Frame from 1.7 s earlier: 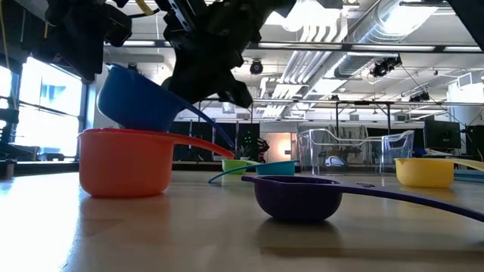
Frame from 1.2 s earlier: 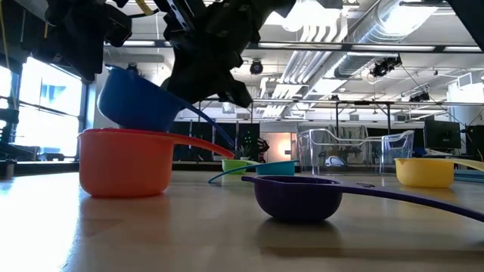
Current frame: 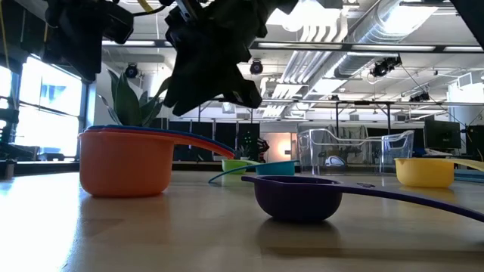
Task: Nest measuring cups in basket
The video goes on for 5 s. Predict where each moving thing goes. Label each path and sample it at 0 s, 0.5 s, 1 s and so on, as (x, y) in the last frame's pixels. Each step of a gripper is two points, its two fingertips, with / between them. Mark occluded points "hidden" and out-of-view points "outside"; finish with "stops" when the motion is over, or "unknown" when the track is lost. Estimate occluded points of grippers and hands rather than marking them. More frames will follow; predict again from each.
yellow measuring cup: (431, 171) (431, 171) (431, 171) (431, 171) (431, 171) (431, 171) (431, 171) (431, 171) (431, 171) (431, 171) (420, 167)
robot's left gripper: (92, 79)/(96, 74) (93, 79)/(94, 73) (92, 79)/(92, 74) (87, 78)/(87, 71) (85, 77)/(85, 70) (85, 77)/(85, 71) (87, 77)/(88, 71) (120, 77)/(125, 72) (141, 77)/(146, 71) stops
robot's right gripper: (169, 107)/(175, 113) (189, 95)/(196, 100) (265, 56)/(271, 60) (353, 36)/(358, 37) (345, 28)/(349, 30) (366, 55)/(370, 55) (392, 74)/(395, 75) (404, 97)/(410, 99) (400, 136)/(407, 140) (404, 161)/(411, 164) (403, 169)/(404, 170)

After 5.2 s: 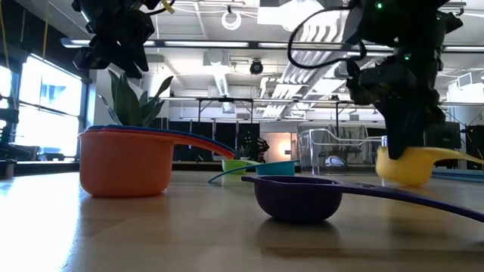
yellow measuring cup: (413, 164) (346, 95) (316, 44) (299, 24) (302, 53) (304, 81) (339, 130) (363, 157) (366, 170) (368, 174) (370, 175)
robot's left gripper: (141, 78)/(146, 72) (125, 64)/(129, 56) (84, 42)/(84, 31) (48, 33)/(50, 20) (51, 84)/(57, 77) (71, 79)/(78, 70) (100, 77)/(106, 67) (127, 65)/(132, 54) (150, 42)/(155, 29) (152, 42)/(157, 29) (163, 49)/(169, 37)
robot's right gripper: (391, 160)/(392, 160) (326, 85)/(326, 86) (293, 25)/(293, 25) outside outside (294, 63)/(294, 63) (332, 129)/(332, 129) (367, 161)/(367, 161) (372, 161)/(369, 161) (380, 160)/(377, 161) (387, 153)/(372, 156)

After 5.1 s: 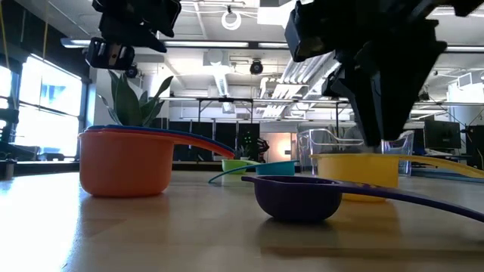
yellow measuring cup: (370, 175) (370, 175) (370, 175) (370, 175) (370, 175) (370, 175) (370, 175) (366, 173) (360, 171) (355, 168) (351, 162)
robot's left gripper: (166, 51)/(171, 39) (211, 34)/(215, 23) (237, 17)/(240, 7) (280, 27)/(284, 17) (304, 85)/(310, 77) (311, 102)/(318, 92) (318, 141)/(328, 131) (318, 152)/(328, 144) (318, 173)/(329, 166) (315, 181)/(322, 176) (319, 177)/(322, 176)
robot's right gripper: (384, 141)/(372, 146) (337, 43)/(338, 55) outside outside outside/(354, 1) stops

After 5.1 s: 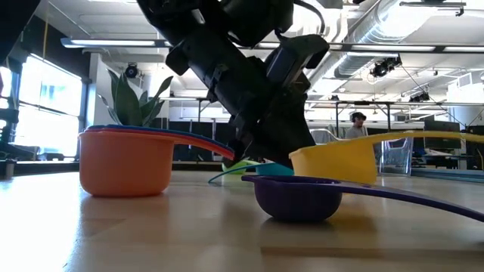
yellow measuring cup: (350, 161) (326, 116) (225, 76) (157, 72) (144, 102) (143, 116) (142, 130) (141, 139) stops
robot's left gripper: (319, 177)/(322, 175) (295, 137)/(297, 135) (203, 92)/(205, 91) (135, 84)/(138, 83) (121, 108)/(125, 107) (118, 114)/(123, 113) (116, 116)/(127, 115) (113, 118)/(129, 117) (217, 58)/(226, 42) (215, 71)/(216, 53) (187, 142)/(185, 135)

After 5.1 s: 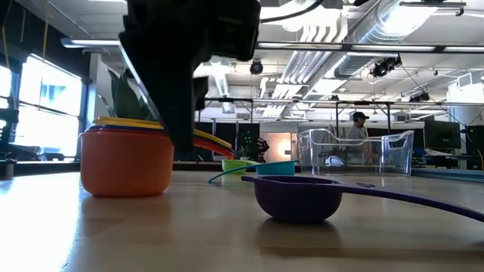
robot's left gripper: (187, 153)/(185, 147) (208, 155)/(209, 151) (205, 121)/(205, 115) (222, 73)/(225, 69) (219, 81)/(223, 78) (236, 75)/(239, 73) (242, 97)/(244, 98) (243, 130)/(244, 132) (237, 141)/(237, 144) (233, 143)/(232, 145) (217, 146)/(214, 147)
robot's right gripper: outside/(354, 5) outside/(354, 5) outside/(353, 4) outside/(348, 6) (337, 6)/(343, 14) (332, 18)/(339, 25) (329, 25)/(337, 31) stops

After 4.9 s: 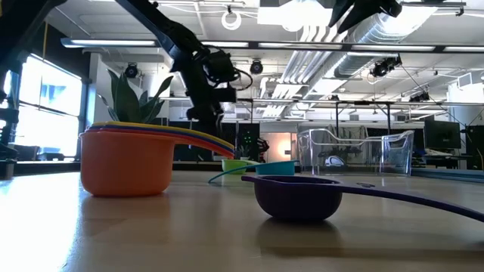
lime green measuring cup: (237, 166) (237, 166) (237, 166) (237, 166) (235, 166) (224, 150) (210, 129) (195, 117) (181, 105) (168, 98) (156, 91)
robot's left gripper: (221, 144)/(219, 146) (220, 147)/(214, 150) (229, 147)/(223, 151) (230, 157)/(225, 161) (228, 166)/(224, 170) (226, 161)/(225, 161) (209, 129)/(209, 129) (194, 116)/(194, 116) (180, 106)/(181, 106) (159, 87)/(159, 86) (154, 90)/(155, 89)

